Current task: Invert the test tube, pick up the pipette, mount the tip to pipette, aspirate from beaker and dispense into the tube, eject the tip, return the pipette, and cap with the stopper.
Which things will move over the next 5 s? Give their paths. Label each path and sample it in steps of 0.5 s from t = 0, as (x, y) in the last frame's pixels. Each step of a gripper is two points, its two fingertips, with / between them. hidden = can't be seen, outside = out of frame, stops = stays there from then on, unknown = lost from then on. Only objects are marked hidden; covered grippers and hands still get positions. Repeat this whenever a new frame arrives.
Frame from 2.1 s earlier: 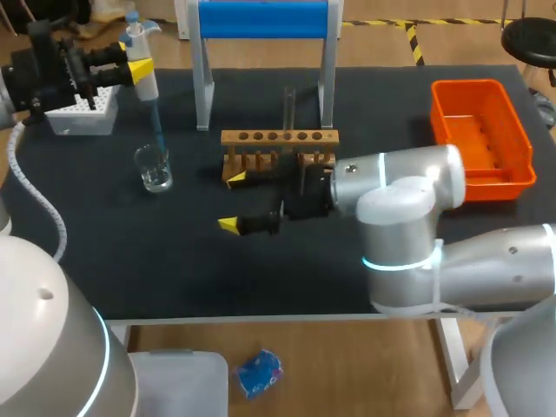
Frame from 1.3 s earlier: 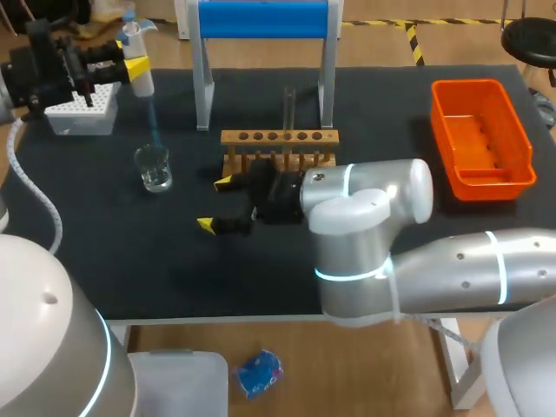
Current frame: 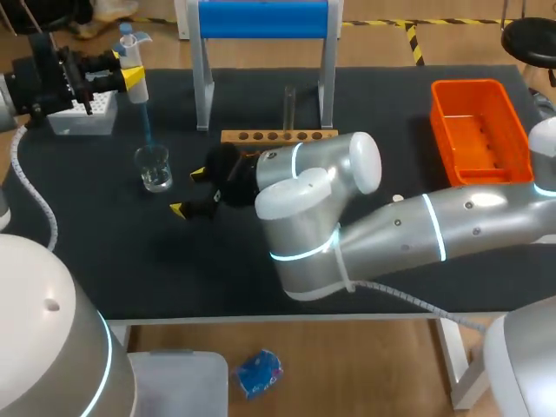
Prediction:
white and blue pipette: (137, 89) (143, 99) (146, 110) (148, 117) (149, 120) stops
robot's left gripper: (138, 58)/(143, 68) (144, 69)/(148, 79) (146, 83)/(151, 92) (149, 91)/(153, 99) (148, 96)/(153, 104) stops
robot's right gripper: (171, 208)/(189, 181) (171, 208)/(188, 181) (171, 209)/(188, 181) (171, 209)/(188, 181) (171, 209)/(188, 181) (171, 209)/(188, 181) (170, 209)/(187, 180) (170, 197)/(187, 166) (178, 163)/(191, 127) (191, 124)/(203, 87) (186, 96)/(189, 61)

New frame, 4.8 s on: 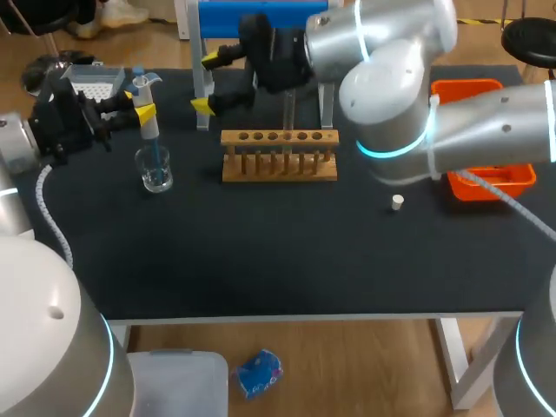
robot's right gripper: (191, 105)/(198, 68) (190, 95)/(187, 62) (183, 80)/(177, 61) (152, 59)/(152, 59) (130, 56)/(130, 56) (122, 64)/(122, 64) (123, 68)/(123, 68) (125, 71)/(124, 71) (124, 76)/(124, 76) (124, 78)/(124, 78) (121, 72)/(121, 72)

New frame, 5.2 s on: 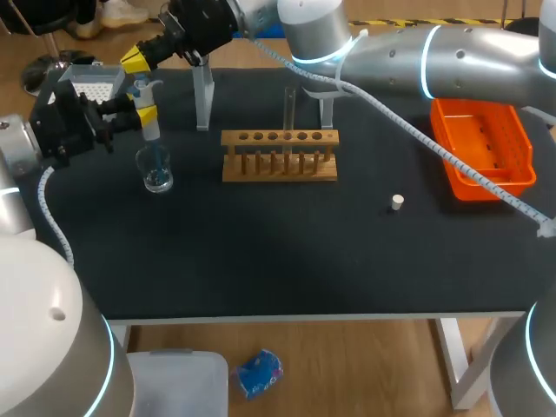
robot's right gripper: (120, 69)/(120, 69) (116, 60)/(116, 60) (125, 59)/(115, 44) (171, 62)/(155, 32) (193, 68)/(178, 36) (215, 67)/(207, 37) (279, 78)/(274, 47) (313, 93)/(311, 62) (316, 108)/(313, 79) (310, 114)/(307, 87) (310, 114)/(306, 87)

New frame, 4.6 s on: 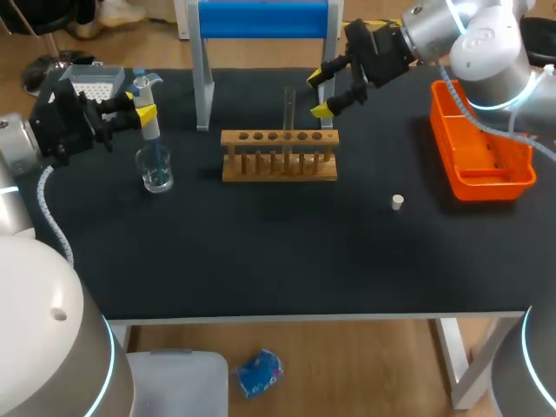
white and blue pipette: (149, 123) (146, 115) (141, 104) (142, 100) (142, 84) (172, 46) (216, 10) (275, 4) (296, 5) (294, 5) (291, 5)
robot's left gripper: (150, 97)/(155, 106) (147, 92)/(152, 101) (140, 75)/(145, 84) (141, 71)/(146, 80) (144, 55)/(149, 64) (159, 10)/(164, 19) outside outside outside outside outside

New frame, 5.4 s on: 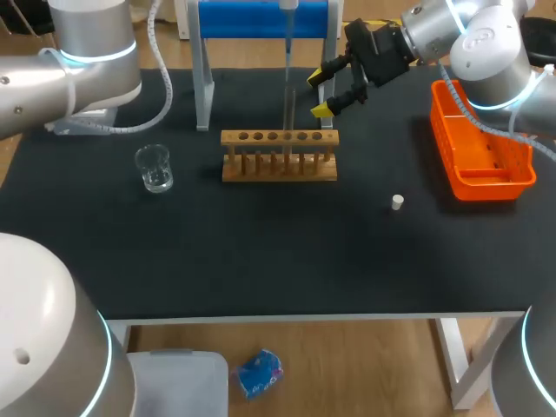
white and blue pipette: (288, 7) (285, 16) (287, 13) (288, 10) (289, 14) (289, 18) (288, 18) (286, 18) (285, 18) (287, 24) (289, 28)

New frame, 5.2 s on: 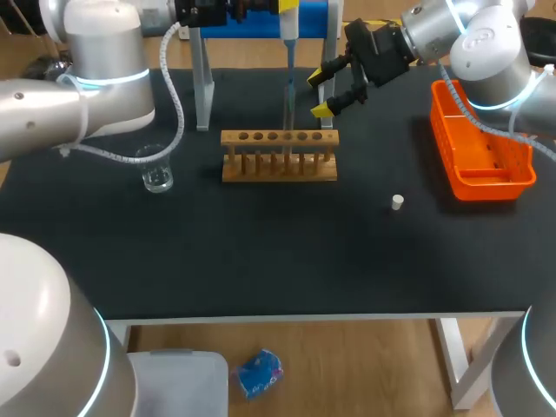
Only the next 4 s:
white and blue pipette: (289, 30) (289, 37) (289, 41) stops
robot's left gripper: outside outside/(298, 4) (296, 2)/(298, 8) stops
robot's right gripper: (310, 114)/(306, 87) (310, 114)/(306, 87) (310, 114)/(306, 87) (310, 114)/(306, 87) (310, 114)/(306, 87) (316, 105)/(312, 78) (335, 55)/(325, 25) (335, 6)/outside outside

